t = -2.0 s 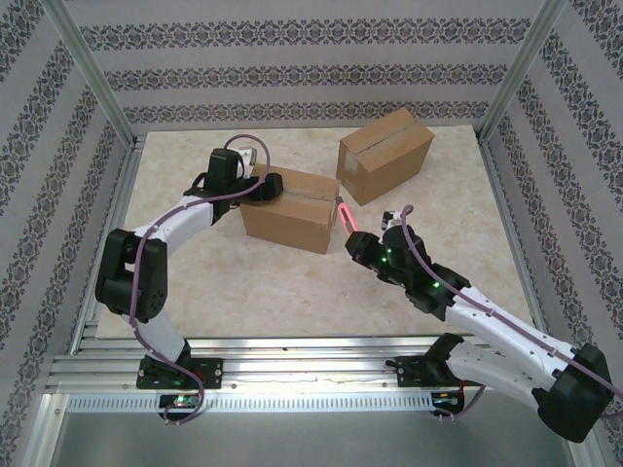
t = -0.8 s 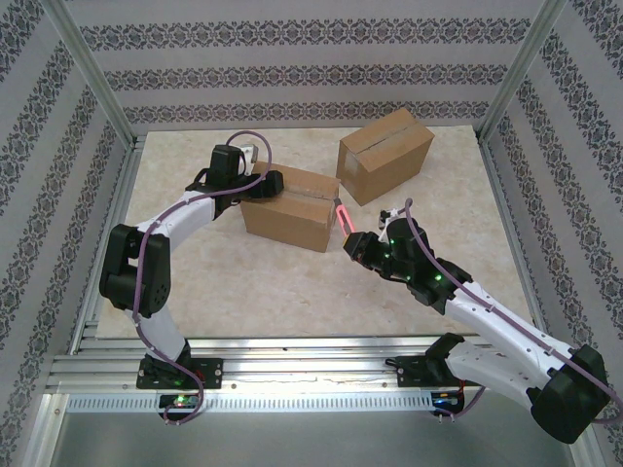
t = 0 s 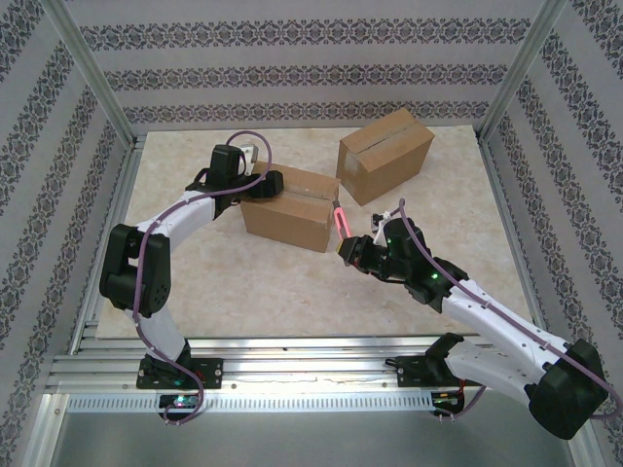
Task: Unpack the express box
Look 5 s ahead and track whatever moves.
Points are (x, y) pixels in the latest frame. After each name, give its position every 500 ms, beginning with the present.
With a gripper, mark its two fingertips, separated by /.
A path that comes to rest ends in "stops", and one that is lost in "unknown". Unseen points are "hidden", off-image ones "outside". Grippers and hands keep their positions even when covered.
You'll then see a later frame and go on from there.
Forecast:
taped cardboard box: (289, 205) (289, 205) (289, 205) (289, 205) (290, 205) (290, 205) (290, 205) (288, 207) (275, 222) (282, 212) (288, 208)
pink utility knife: (344, 232) (342, 234) (339, 238) (338, 243) (343, 248) (346, 242) (342, 227) (339, 206) (333, 180) (316, 152) (302, 133)
robot's left gripper: (251, 184)/(279, 182) (252, 183)/(279, 182) (251, 183)/(279, 182) (251, 183)/(279, 182) (252, 182)/(279, 181) (244, 150)/(276, 150) (240, 131)/(270, 129) (238, 164)/(266, 163) (220, 189)/(251, 186) (212, 227)/(243, 220) (225, 237)/(257, 229)
robot's right gripper: (336, 249)/(339, 251) (334, 253)/(336, 255) (331, 259)/(333, 261) (327, 264)/(330, 266) (332, 272)/(334, 274) (353, 267)/(357, 268) (333, 257)/(338, 258) (331, 233)/(335, 234) (325, 204)/(330, 205) (304, 171)/(308, 172) (289, 162)/(293, 162)

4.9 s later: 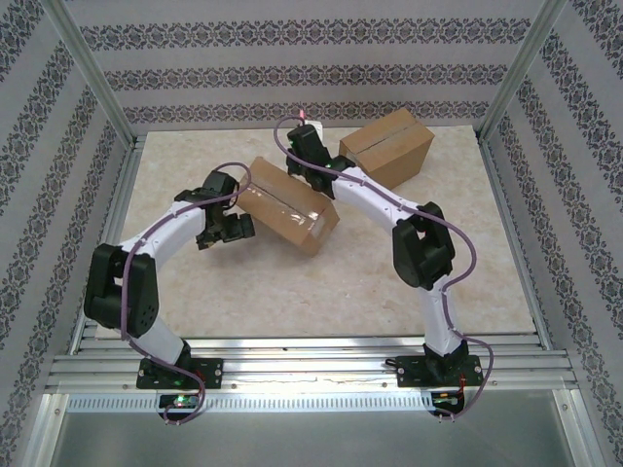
taped cardboard box: (287, 205) (290, 214) stops
pink utility knife: (304, 132) (295, 136) (294, 136) (299, 137) (305, 153) (304, 179) (296, 172) (293, 172) (290, 173) (288, 178) (285, 178)
robot's left gripper: (215, 241)/(247, 234) (228, 235)/(259, 228) (226, 239)/(258, 231) (218, 242)/(252, 235) (220, 231)/(253, 226) (277, 176)/(290, 180) (292, 158)/(297, 160) (292, 155)/(294, 156) (290, 156)/(290, 156) (285, 158)/(286, 158) (287, 163)/(287, 162)
robot's right gripper: (297, 156)/(301, 157) (291, 162)/(295, 162) (289, 164)/(293, 164) (293, 150)/(298, 150) (305, 191)/(309, 190) (300, 203)/(302, 203) (290, 198)/(290, 198) (283, 197)/(283, 197) (281, 198)/(282, 198) (276, 201)/(279, 201) (279, 192)/(282, 192)

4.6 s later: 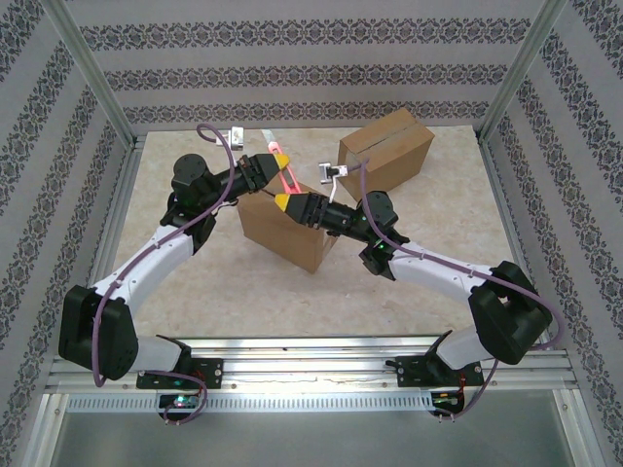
pink utility knife: (287, 177) (284, 178) (285, 181) (285, 182) (292, 185) (326, 203) (360, 220) (356, 218) (342, 211) (343, 209) (349, 209)
robot's left gripper: (286, 159)/(287, 159) (288, 164)/(288, 163) (289, 167)/(290, 166) (289, 167)/(290, 166) (289, 167)/(290, 166) (260, 163)/(275, 155) (234, 183)/(262, 174) (243, 186)/(270, 179) (249, 189)/(274, 183) stops
robot's right gripper: (277, 198)/(280, 197) (278, 191)/(280, 191) (279, 187)/(281, 187) (282, 191)/(283, 192) (283, 192)/(283, 192) (312, 194)/(313, 195) (358, 227)/(360, 227) (347, 245)/(351, 246) (333, 223)/(336, 224) (330, 220)/(334, 221) (331, 218)/(334, 219)

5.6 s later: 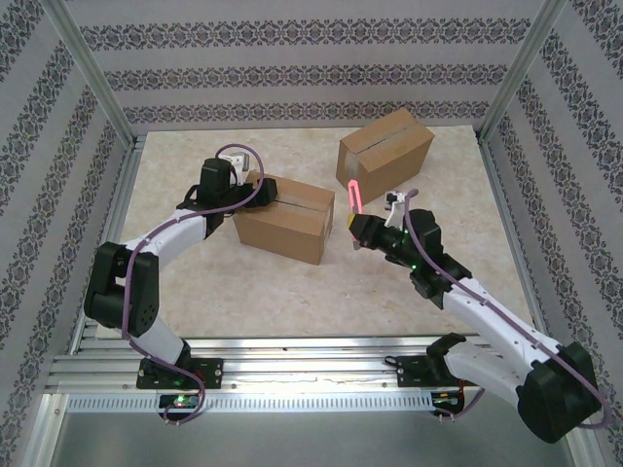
pink utility knife: (355, 209) (349, 226) (345, 237) stops
robot's right gripper: (348, 218)/(351, 219) (343, 245)/(346, 246) stops

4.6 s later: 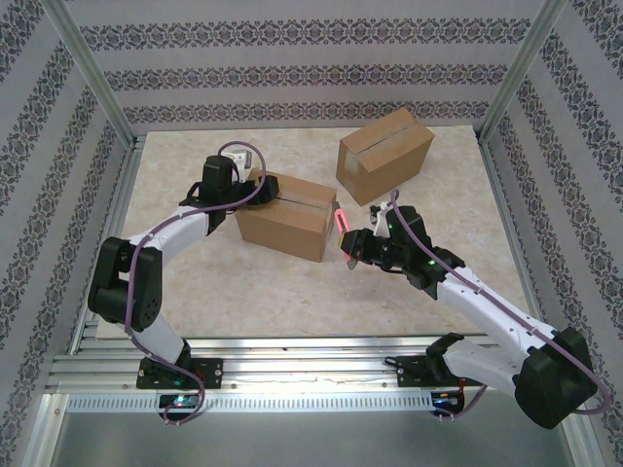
pink utility knife: (345, 233) (345, 233) (342, 232) (339, 235) (336, 238) (335, 243) (334, 244) (333, 251) (330, 255) (326, 261) (325, 266)
robot's right gripper: (339, 242)/(342, 244) (338, 242)/(341, 244) (335, 240)/(337, 242) (331, 244)/(334, 245) (328, 249)/(331, 251) (326, 253)/(329, 255) (326, 255)/(328, 257) (325, 263)/(327, 265) (321, 266)/(324, 268) (317, 273)/(319, 275) (316, 278)/(318, 280)

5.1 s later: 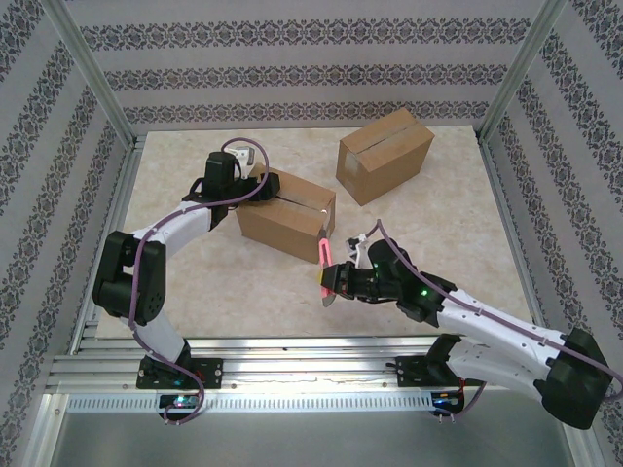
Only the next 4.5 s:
pink utility knife: (325, 267) (329, 259) (334, 252) (338, 245) (337, 246) (336, 246) (334, 246) (331, 249) (329, 256) (326, 260)
robot's right gripper: (317, 279)/(320, 281) (329, 266)/(331, 268) (327, 261)/(329, 262) (330, 257)/(332, 259) (329, 257)/(331, 259) (328, 258)/(330, 259) (325, 258)/(327, 260) (321, 262)/(323, 264) (318, 269)/(320, 270) (315, 274)/(318, 275)

